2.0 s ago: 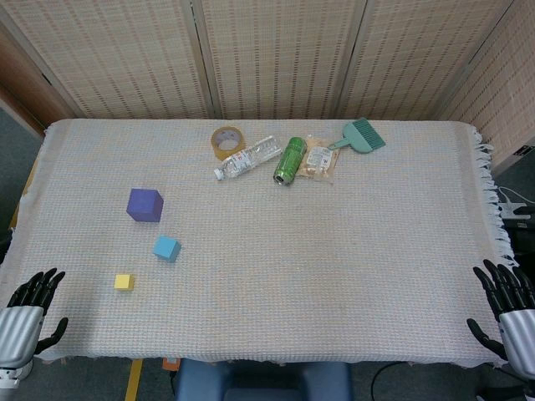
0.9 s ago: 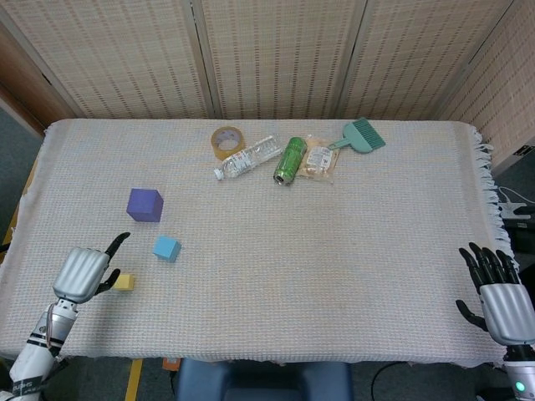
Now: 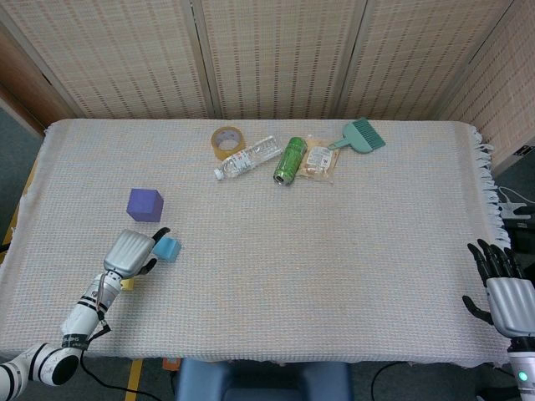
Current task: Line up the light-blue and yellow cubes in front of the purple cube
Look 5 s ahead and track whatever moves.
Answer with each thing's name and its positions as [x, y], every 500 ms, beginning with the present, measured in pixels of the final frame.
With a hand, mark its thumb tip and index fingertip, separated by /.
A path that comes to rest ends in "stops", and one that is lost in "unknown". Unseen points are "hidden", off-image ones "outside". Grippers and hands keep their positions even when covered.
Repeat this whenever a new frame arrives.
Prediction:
light-blue cube: [167, 249] [167, 249] [167, 250] [144, 244] [135, 238] [144, 234] stops
left robot hand: [155, 259]/[170, 229] [160, 257]/[172, 231] [160, 257]/[170, 236] [137, 252]/[145, 231] [128, 246]/[134, 225] [138, 242]/[144, 220] [138, 241]/[143, 220] [138, 241]/[143, 220] [141, 241]/[146, 219] [145, 255]/[152, 233] [145, 271]/[156, 242]

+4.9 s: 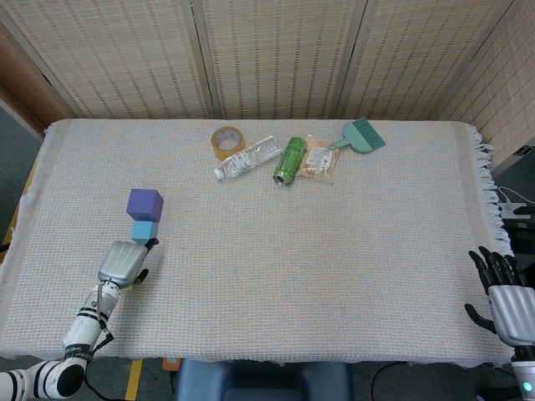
left robot hand: [147, 270]/[158, 241] [136, 273]/[146, 243] [131, 270]/[140, 241] [132, 267]/[141, 238] [133, 264]/[142, 236] [134, 265]/[143, 236] [134, 271]/[142, 240] [132, 284]/[140, 254] [129, 291]/[136, 265] [125, 292]/[130, 271] [126, 289]/[129, 270]

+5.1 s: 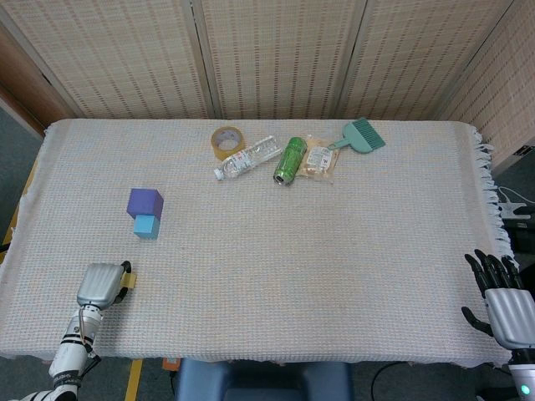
yellow cube: [127, 280] [137, 258] [147, 252] [152, 251] [152, 251] [153, 251] [153, 251] [151, 250] [147, 249] stops
left robot hand: [126, 288]/[130, 270] [135, 267]/[140, 248] [143, 260]/[149, 242] [147, 258]/[154, 239] [150, 270]/[159, 247] [155, 282]/[167, 253] [153, 286]/[165, 254] [150, 284]/[160, 251] [147, 282]/[157, 248] [146, 281]/[154, 249] [148, 283]/[158, 251]

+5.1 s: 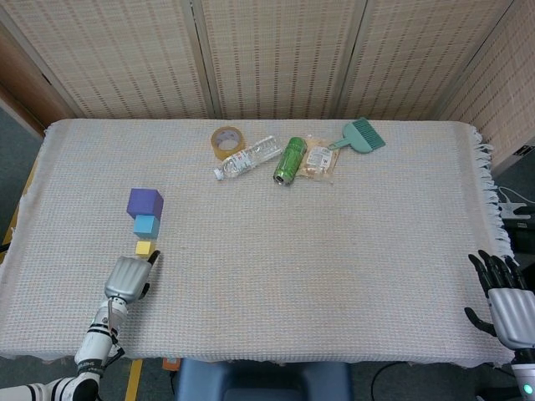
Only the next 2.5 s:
left robot hand: [149, 284]/[159, 251] [137, 292]/[146, 258] [136, 287]/[145, 254] stops

